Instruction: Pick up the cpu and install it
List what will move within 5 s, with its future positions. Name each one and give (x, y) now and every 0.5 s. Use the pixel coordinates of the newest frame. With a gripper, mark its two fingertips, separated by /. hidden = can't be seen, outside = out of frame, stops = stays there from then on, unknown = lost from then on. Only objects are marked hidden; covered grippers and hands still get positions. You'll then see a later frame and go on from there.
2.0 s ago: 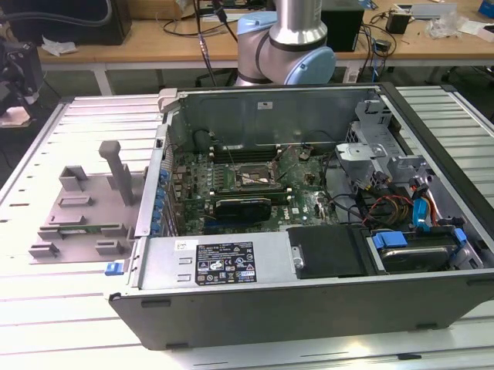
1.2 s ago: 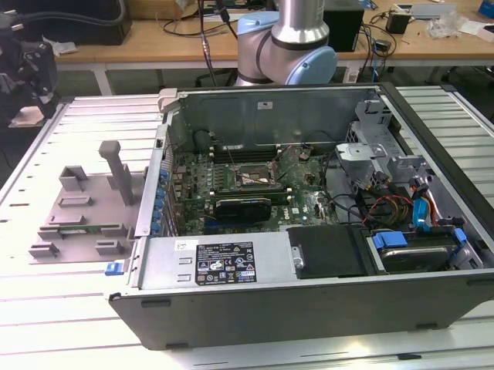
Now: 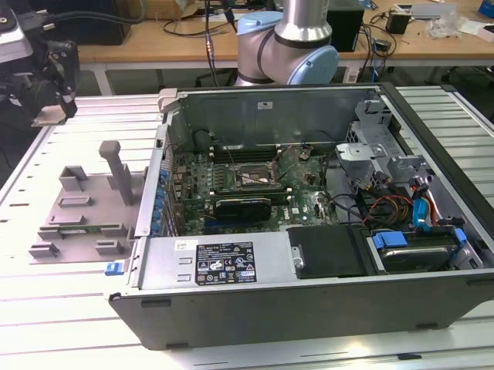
square silver CPU chip: (49, 116) (73, 115) (93, 114) (102, 114) (115, 113) (131, 112) (144, 112) (158, 111) (170, 111) (179, 110) (189, 110)
gripper: (72, 113)/(41, 114) (91, 112)/(60, 113) (111, 112)/(80, 113) (122, 112)/(91, 113) (133, 112)/(103, 113) (149, 111)/(119, 112) (165, 111)/(134, 112) (177, 111)/(147, 112) (190, 111)/(160, 112) (199, 110)/(168, 112) (207, 110)/(177, 111)

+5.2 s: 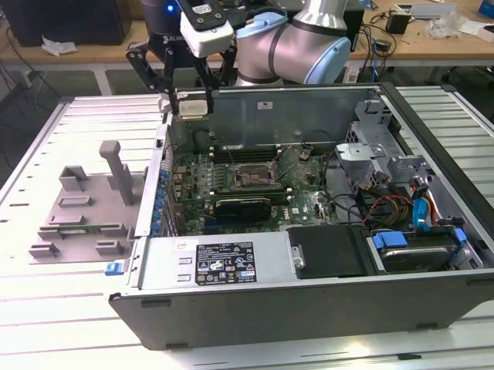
square silver CPU chip: (193, 109) (194, 109) (200, 110) (212, 113) (224, 118) (232, 123) (236, 128) (240, 133) (244, 137) (247, 142) (251, 146)
gripper: (210, 110)/(180, 111) (210, 110)/(180, 111) (215, 111)/(185, 112) (232, 114)/(203, 116) (240, 119)/(211, 120) (247, 124)/(219, 125) (249, 129)/(222, 130) (255, 134)/(228, 135) (259, 139)/(233, 140) (261, 144)/(236, 145) (264, 148)/(239, 149)

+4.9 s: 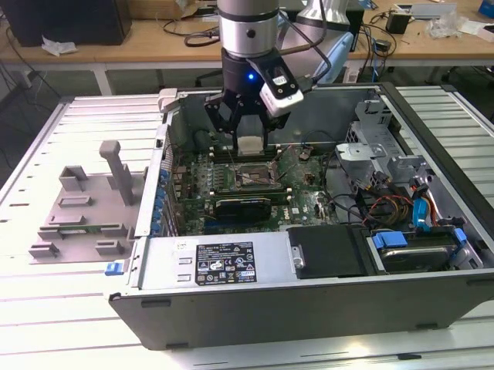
gripper: (263, 147)/(238, 148) (267, 150)/(243, 151) (266, 153)/(243, 154) (266, 153)/(243, 154) (266, 153)/(243, 154) (266, 153)/(243, 154) (266, 153)/(243, 153) (267, 155)/(243, 153) stops

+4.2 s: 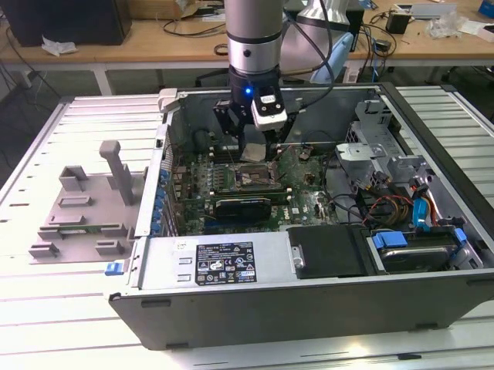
gripper: (267, 156)/(244, 152) (267, 158)/(245, 151) (266, 159)/(246, 151) (266, 160)/(247, 150) (265, 161)/(248, 150) (264, 163)/(250, 150) (262, 163)/(251, 150) (261, 164)/(252, 150) stops

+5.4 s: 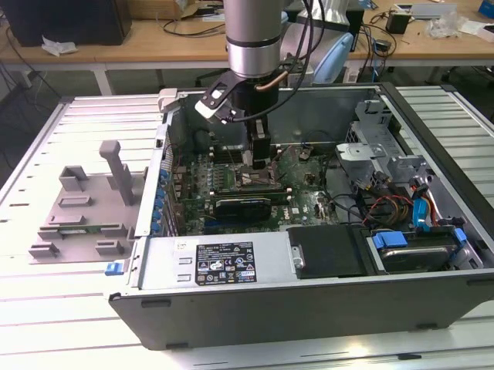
square silver CPU chip: (255, 157) (255, 164) (255, 166) (254, 167) (254, 167) (254, 169) (254, 170) stops
gripper: (258, 169)/(255, 153) (258, 174)/(255, 158) (257, 175)/(255, 160) (257, 176)/(255, 161) (257, 176)/(255, 161) (256, 178)/(255, 163) (256, 178)/(254, 163) (256, 181)/(254, 166) stops

